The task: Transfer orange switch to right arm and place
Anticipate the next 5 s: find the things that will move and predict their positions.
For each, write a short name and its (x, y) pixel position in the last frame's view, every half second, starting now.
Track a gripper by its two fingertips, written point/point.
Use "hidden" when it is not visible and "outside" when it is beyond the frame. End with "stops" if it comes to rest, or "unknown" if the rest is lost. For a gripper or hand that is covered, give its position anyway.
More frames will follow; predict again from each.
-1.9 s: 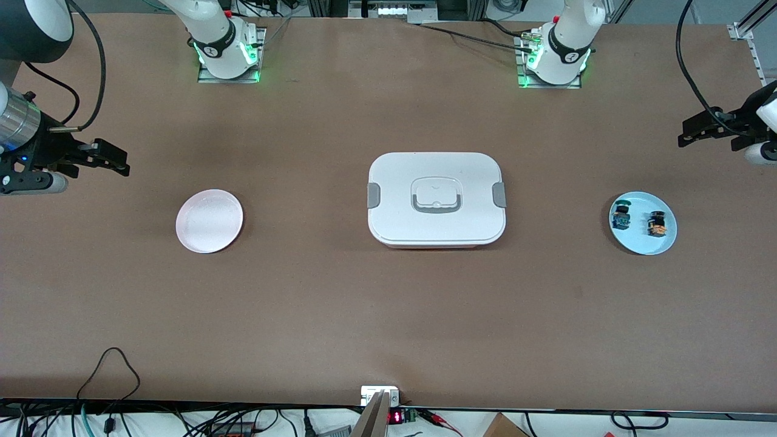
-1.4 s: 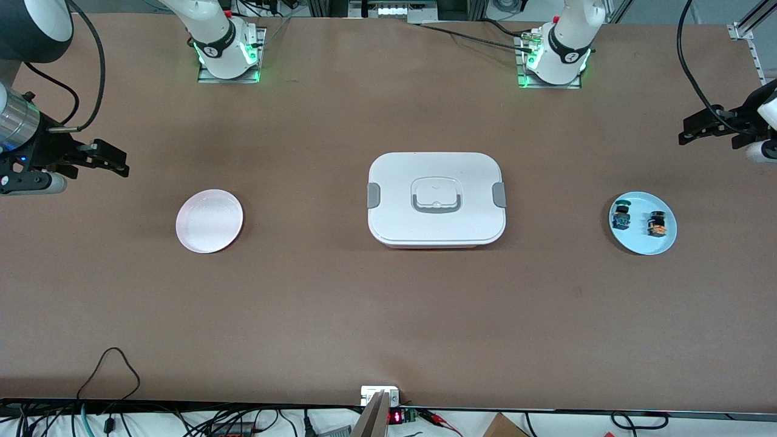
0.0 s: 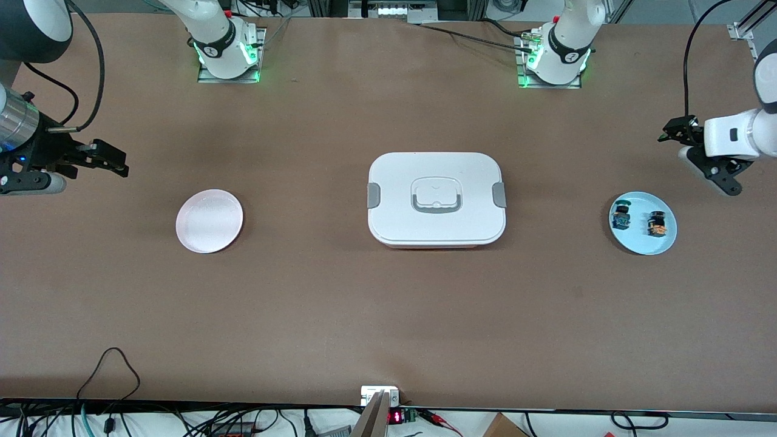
robot's left gripper: (661, 139)/(689, 164) (664, 160)/(676, 193) (668, 184)/(669, 216) (661, 198)/(659, 227) (662, 202)/(660, 231) (660, 203)/(658, 233) (660, 205)/(659, 235) stops

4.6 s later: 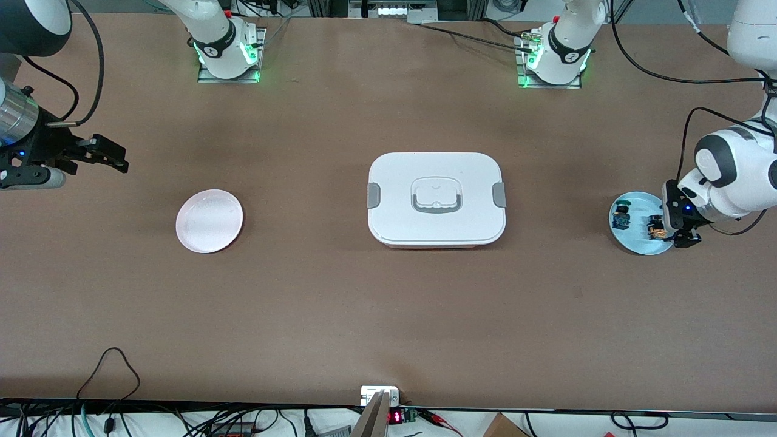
orange and black switch: (657, 225) (657, 225) (657, 225) (657, 225) (659, 223) (663, 218) (642, 205) (592, 186) (533, 170) (481, 148) (445, 147)
robot's left gripper: (663, 210)/(667, 240) (658, 209)/(662, 239) (656, 209)/(660, 239) (653, 209)/(657, 238) (652, 215)/(655, 238) (656, 210)/(658, 233) (645, 191)/(642, 216) (594, 176)/(587, 203) (538, 151)/(528, 179) (479, 130)/(472, 161) (436, 128)/(431, 160)
robot's right gripper: (78, 170)/(124, 169) (78, 166)/(125, 164) (78, 166)/(125, 164) (78, 166)/(125, 164) (78, 165)/(125, 164) (78, 165)/(125, 164) (78, 165)/(125, 164) (86, 165)/(132, 163) (134, 162)/(177, 154) (236, 149)/(260, 131) (315, 159)/(326, 146)

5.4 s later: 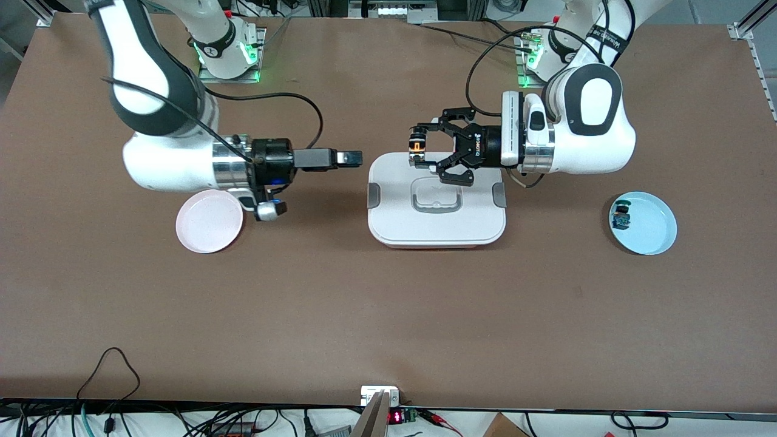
robot's left gripper: (417, 129)/(415, 162) (417, 130)/(415, 163) (417, 130)/(415, 163) (417, 130)/(415, 163) (417, 130)/(415, 163) (417, 130)/(415, 163) (417, 130)/(415, 163) (418, 131)/(417, 165) (419, 132)/(418, 165) (422, 126)/(421, 170) (466, 138)/(466, 184)
robot's right gripper: (360, 160)/(363, 158) (386, 160)/(389, 157) (408, 146)/(410, 138) (415, 138)/(417, 128) (417, 139)/(417, 130) (418, 140)/(417, 133) (419, 142)/(419, 134) (425, 143)/(424, 138) stops

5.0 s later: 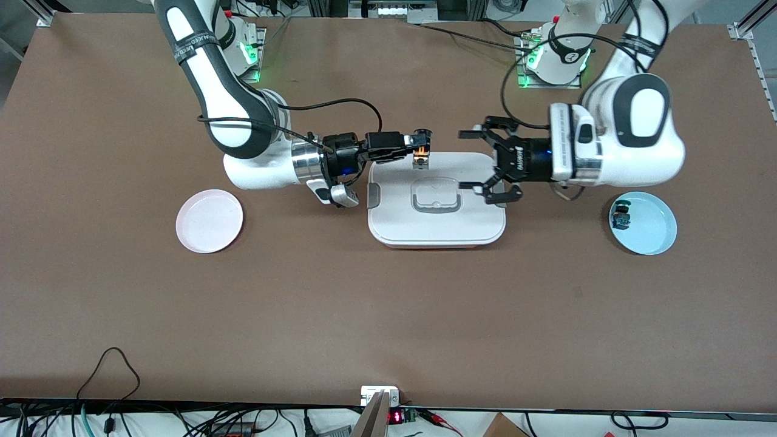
orange and black switch: (421, 152) (390, 171) (359, 191) (317, 201) (262, 205) (215, 214) (200, 221) hidden hidden hidden (210, 218)
robot's left gripper: (459, 136)/(459, 183) (542, 146)/(539, 190) (604, 154)/(602, 196) (626, 148)/(621, 193) (651, 134)/(660, 180) (669, 178)/(702, 220) (688, 174)/(736, 207) (684, 153)/(735, 163) (673, 146)/(725, 151) (668, 147)/(719, 150) (663, 151)/(712, 153)
robot's right gripper: (427, 144)/(427, 139) (405, 165)/(405, 160) (366, 186)/(367, 180) (316, 198)/(323, 191) (252, 204)/(262, 194) (199, 222)/(208, 208) (191, 234)/(196, 218) (188, 234)/(191, 219) (199, 230)/(202, 216) (203, 225)/(205, 211) (196, 232)/(203, 204)

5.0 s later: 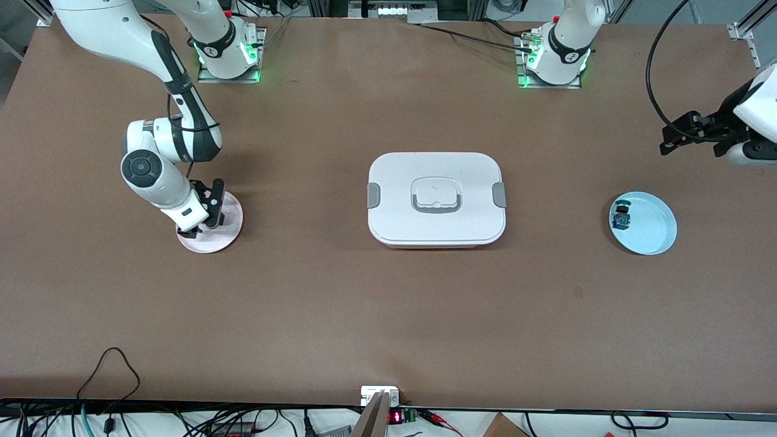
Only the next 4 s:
robot's left gripper: (663, 150)/(712, 152) (653, 159)/(700, 162) (677, 164)/(725, 163) (694, 166)/(743, 166) (702, 174)/(753, 175) stops
robot's right gripper: (197, 231)/(203, 205) (176, 243)/(186, 211) (143, 254)/(166, 219) (142, 234)/(176, 207) (127, 199)/(167, 185) (65, 189)/(114, 186) (70, 187)/(118, 187) stops

